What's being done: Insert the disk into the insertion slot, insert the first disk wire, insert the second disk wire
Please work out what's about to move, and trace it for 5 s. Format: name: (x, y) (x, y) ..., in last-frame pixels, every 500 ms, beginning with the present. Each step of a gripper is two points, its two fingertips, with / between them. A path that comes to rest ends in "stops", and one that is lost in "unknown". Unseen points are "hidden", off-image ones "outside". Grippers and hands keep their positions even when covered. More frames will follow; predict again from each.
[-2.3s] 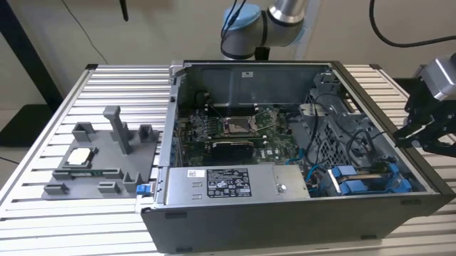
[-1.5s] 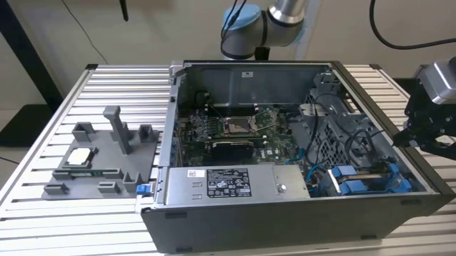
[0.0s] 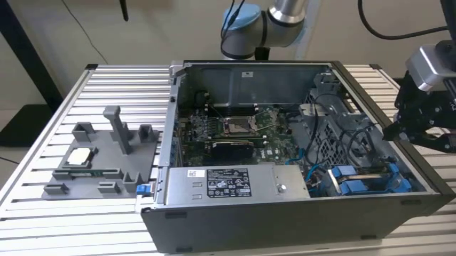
black disk cable: (358, 134) (356, 134) (354, 136) (353, 138) (352, 139) (351, 141) stops
gripper: (389, 133)/(391, 137) (381, 135)/(382, 139) (374, 140)/(375, 143) (372, 146)/(373, 149) (369, 148)/(371, 152) (366, 151)/(368, 155) (366, 152)/(368, 155) (365, 152)/(366, 155) (364, 153)/(366, 157) (366, 155)/(368, 158) (368, 156)/(370, 159)

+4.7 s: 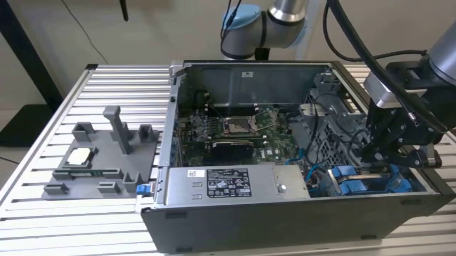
gripper: (367, 155)/(369, 159) (369, 157)/(371, 160) (370, 159)/(372, 162) (370, 160)/(372, 163) stops

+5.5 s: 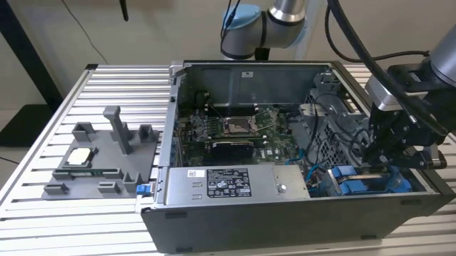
gripper: (370, 154)/(374, 161) (370, 152)/(374, 160) (368, 149)/(372, 156) (367, 146)/(368, 149) (367, 144)/(369, 147) (372, 150)/(373, 153) (368, 153)/(370, 157) (371, 158)/(372, 161) stops

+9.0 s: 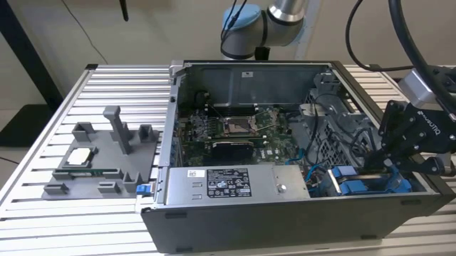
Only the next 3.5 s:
gripper: (373, 163)/(375, 166) (372, 163)/(374, 168) (371, 163)/(374, 170) (372, 160)/(376, 167) (376, 154)/(380, 161) (381, 147)/(385, 155) (384, 142)/(388, 150) (384, 142)/(388, 149)

